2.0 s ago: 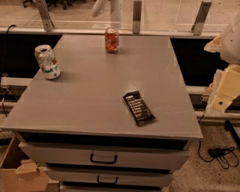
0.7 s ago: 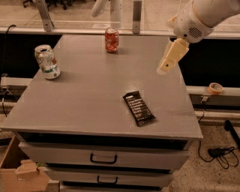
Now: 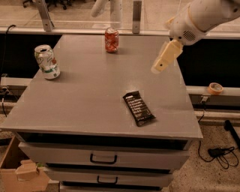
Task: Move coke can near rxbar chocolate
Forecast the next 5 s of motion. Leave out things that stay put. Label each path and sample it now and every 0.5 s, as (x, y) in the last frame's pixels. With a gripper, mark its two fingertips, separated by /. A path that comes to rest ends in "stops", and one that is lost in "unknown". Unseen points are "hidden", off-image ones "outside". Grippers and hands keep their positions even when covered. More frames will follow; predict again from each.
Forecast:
red coke can: (112, 40) (112, 40) (112, 40) (112, 40) (112, 40) (112, 40) (114, 40) (117, 40) (122, 51) (127, 61) (129, 65)
robot gripper: (154, 71)/(165, 25) (135, 61)/(151, 24) (118, 51)/(136, 25) (108, 47)/(125, 28) (102, 45)/(117, 30) (102, 43)/(113, 30) (106, 39)/(112, 32) (108, 40)/(114, 32) (113, 52)/(121, 42) (119, 63)/(127, 52) (121, 67)/(130, 56)

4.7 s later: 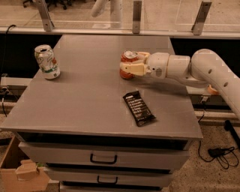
robot gripper: (121, 67)/(129, 56) (121, 66)/(130, 56) (121, 66)/(130, 56) (121, 67)/(130, 56) (121, 68)/(130, 56) (125, 75)/(137, 52) (127, 78)/(141, 50) (127, 77)/(139, 51) (122, 73)/(132, 56) (120, 71)/(129, 59) (123, 70)/(132, 58)

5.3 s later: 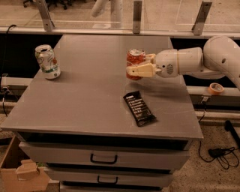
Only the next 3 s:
red coke can: (136, 64) (139, 69) (143, 72) (122, 80) (115, 83) stops
robot gripper: (127, 71)/(136, 58) (131, 74)/(140, 62) (135, 78)/(144, 64) (138, 84)/(145, 63) (139, 86)/(147, 61) (145, 77)/(156, 47) (159, 52)/(181, 8)

